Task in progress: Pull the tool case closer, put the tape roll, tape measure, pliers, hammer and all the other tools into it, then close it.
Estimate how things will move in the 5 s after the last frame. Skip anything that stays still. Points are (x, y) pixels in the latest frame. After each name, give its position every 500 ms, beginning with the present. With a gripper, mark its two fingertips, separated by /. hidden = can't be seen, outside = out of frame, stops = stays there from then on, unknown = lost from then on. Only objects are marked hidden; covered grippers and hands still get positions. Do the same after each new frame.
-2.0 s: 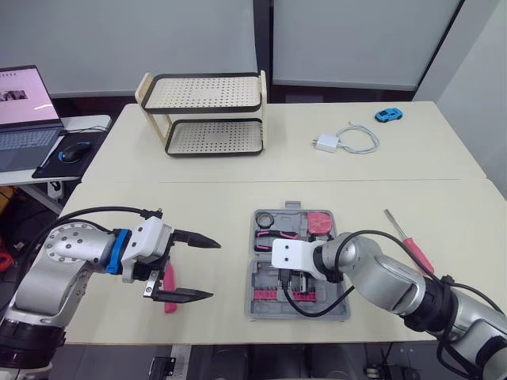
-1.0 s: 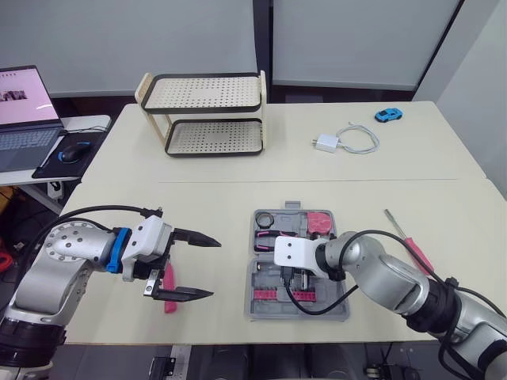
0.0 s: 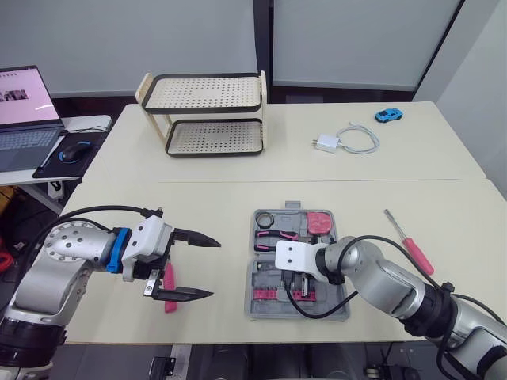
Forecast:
left gripper: (222, 245)/(214, 293) (212, 239)/(207, 285) (121, 215)/(137, 245) (51, 241)/(81, 258) (50, 257)/(84, 268) (49, 273)/(87, 278) (54, 283)/(95, 282) (89, 266)/(129, 265) (142, 249)/(176, 248) (155, 249)/(182, 248) (163, 248)/(176, 247)
right gripper: (285, 265)/(285, 270) (290, 245)/(288, 250) (426, 205)/(410, 240) (500, 231)/(473, 253) (426, 214)/(409, 246) (352, 197)/(344, 239) (292, 185)/(293, 234) (292, 189)/(292, 237) (293, 189)/(294, 236) stops

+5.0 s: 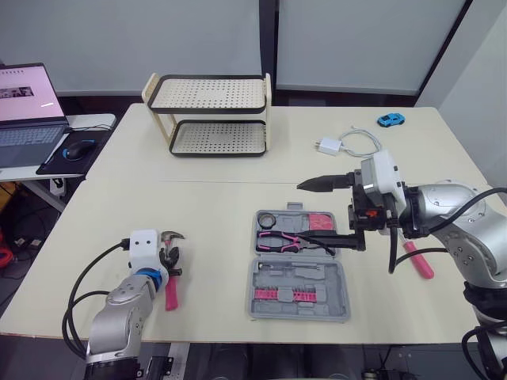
pink-handled claw hammer: (169, 270) (163, 269) (160, 261) (173, 250) (202, 255) (237, 264) (273, 273) (295, 279) (299, 279) stops
left gripper: (163, 248)/(176, 247) (164, 248)/(170, 248) (167, 240)/(172, 241) (192, 231)/(196, 235) (228, 241)/(230, 247) (262, 255)/(264, 260) (297, 269)/(298, 274) (319, 277)/(320, 282) (322, 277)/(322, 281) (322, 279)/(322, 283) (324, 272)/(325, 285)
right gripper: (296, 187)/(295, 234) (299, 191)/(298, 238) (301, 194)/(300, 242) (306, 201)/(305, 247) (315, 210)/(313, 255) (330, 223)/(328, 267) (345, 235)/(342, 279) (357, 244)/(353, 287) (364, 247)/(360, 290) (363, 246)/(358, 289) (360, 244)/(355, 287)

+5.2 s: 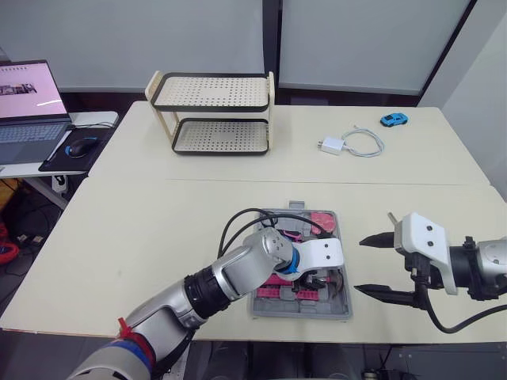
left gripper: (325, 268)/(326, 286) (316, 271)/(316, 282) (307, 275)/(307, 279) (306, 276)/(306, 280) (249, 246)/(255, 261) (172, 228)/(188, 250) (105, 227)/(133, 247) (116, 215)/(143, 235) (204, 198)/(220, 233) (286, 197)/(292, 246) (299, 201)/(304, 251)
right gripper: (359, 243)/(353, 286) (359, 243)/(353, 286) (359, 243)/(353, 286) (363, 244)/(356, 286) (390, 228)/(379, 265) (437, 218)/(419, 249) (487, 222)/(463, 248) (493, 227)/(469, 253) (477, 219)/(458, 249) (442, 215)/(436, 252) (426, 223)/(439, 261)

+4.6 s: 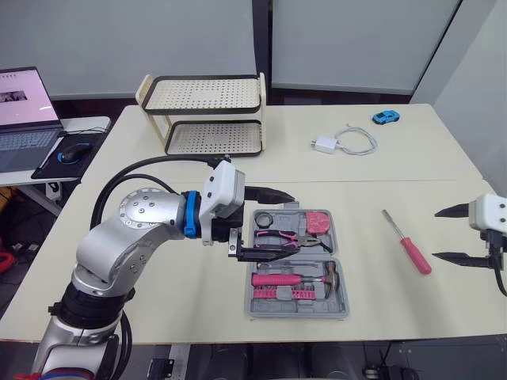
pink-handled screwdriver: (410, 245) (410, 245) (410, 245) (410, 245) (410, 245) (407, 245) (390, 258) (378, 267) (372, 269) stops
left gripper: (295, 199)/(301, 250) (299, 202)/(304, 252) (298, 201)/(306, 251) (306, 207)/(313, 257) (308, 206)/(314, 258) (308, 208)/(314, 261) (301, 217)/(305, 269) (296, 222)/(299, 274) (296, 223)/(299, 275) (295, 228)/(297, 280) (295, 232)/(295, 285)
right gripper: (434, 215)/(432, 253) (424, 225)/(440, 263) (431, 230)/(418, 256) (421, 235)/(399, 251) (417, 244)/(398, 253) (411, 246)/(402, 251) (395, 260)/(386, 264) (383, 269)/(371, 273) (379, 272)/(362, 273) (386, 268)/(365, 266) (394, 264)/(367, 258)

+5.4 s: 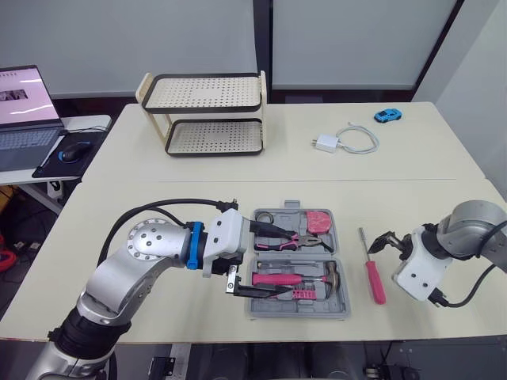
pink-handled screwdriver: (372, 269) (372, 269) (372, 269) (378, 268) (390, 273) (385, 273) stops
right gripper: (399, 261)/(368, 253) (389, 264)/(362, 261) (376, 266)/(359, 267) (380, 270)/(372, 271) (391, 275)/(380, 272) (384, 268)/(375, 270) (380, 263)/(372, 268) (384, 263)/(376, 268) (388, 260)/(367, 271) (403, 252)/(377, 273) (426, 268)/(400, 294)

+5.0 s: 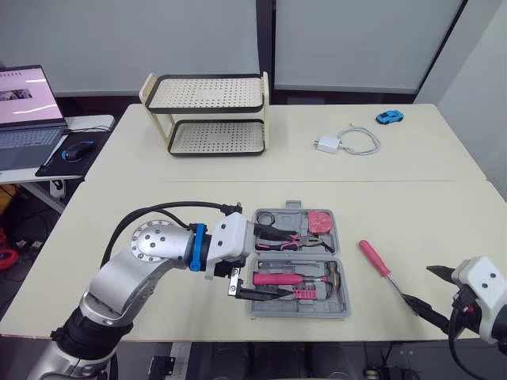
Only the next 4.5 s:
pink-handled screwdriver: (386, 275) (386, 275) (386, 275) (386, 275) (348, 270) (327, 293) (314, 314) (298, 306) (292, 304) (294, 301)
left gripper: (295, 237)/(294, 292) (299, 234)/(297, 287) (299, 234)/(297, 287) (299, 234)/(297, 287) (265, 249)/(260, 303) (237, 266)/(229, 322) (227, 275)/(216, 331) (225, 275)/(214, 331) stops
right gripper: (426, 268)/(400, 294) (397, 260)/(374, 281) (394, 262)/(369, 277) (384, 266)/(375, 271) (344, 262)/(339, 271) (323, 288)/(321, 297) (311, 310)/(310, 318) (296, 302)/(295, 310) (287, 300)/(286, 308) (289, 297)/(288, 305)

